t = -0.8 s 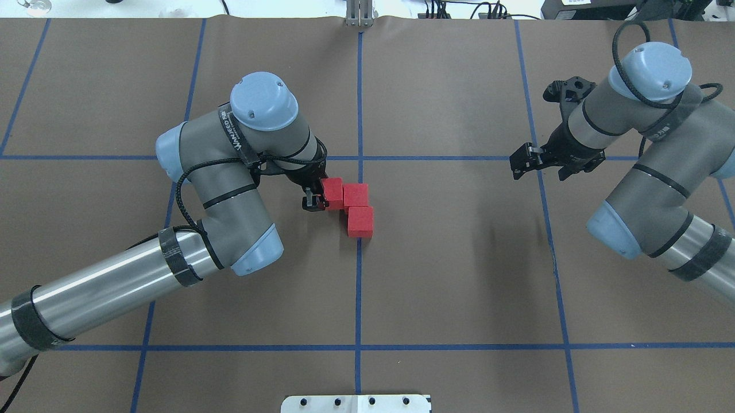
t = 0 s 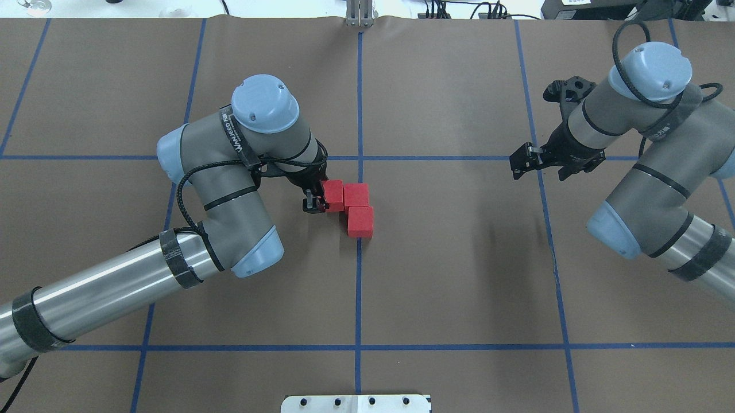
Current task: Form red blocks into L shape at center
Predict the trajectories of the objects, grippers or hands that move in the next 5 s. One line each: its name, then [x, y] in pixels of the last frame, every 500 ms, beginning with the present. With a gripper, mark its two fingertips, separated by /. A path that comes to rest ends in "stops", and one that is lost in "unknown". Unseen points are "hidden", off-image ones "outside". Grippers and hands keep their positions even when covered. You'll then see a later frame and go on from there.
robot's left gripper: [324, 206]/[324, 184] [325, 207]/[325, 185] [326, 208]/[326, 185] [326, 214]/[327, 179] [325, 218]/[327, 179] [307, 232]/[309, 193] [307, 238]/[310, 199] [311, 245]/[314, 206] stops

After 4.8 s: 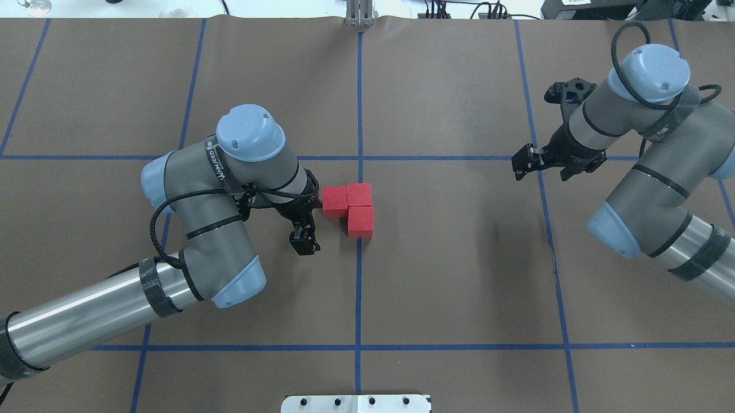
robot's left gripper: [315, 248]/[318, 209] [316, 248]/[319, 208] [308, 243]/[311, 204] [258, 231]/[270, 192] [138, 216]/[170, 180] outside/[29, 159] outside outside outside outside outside
robot's right gripper: [519, 177]/[561, 177] [519, 177]/[561, 177] [519, 176]/[560, 177] [530, 164]/[572, 165] [589, 138]/[634, 142] [686, 129]/[731, 132] [704, 106]/outside [704, 105]/outside [712, 113]/outside outside outside

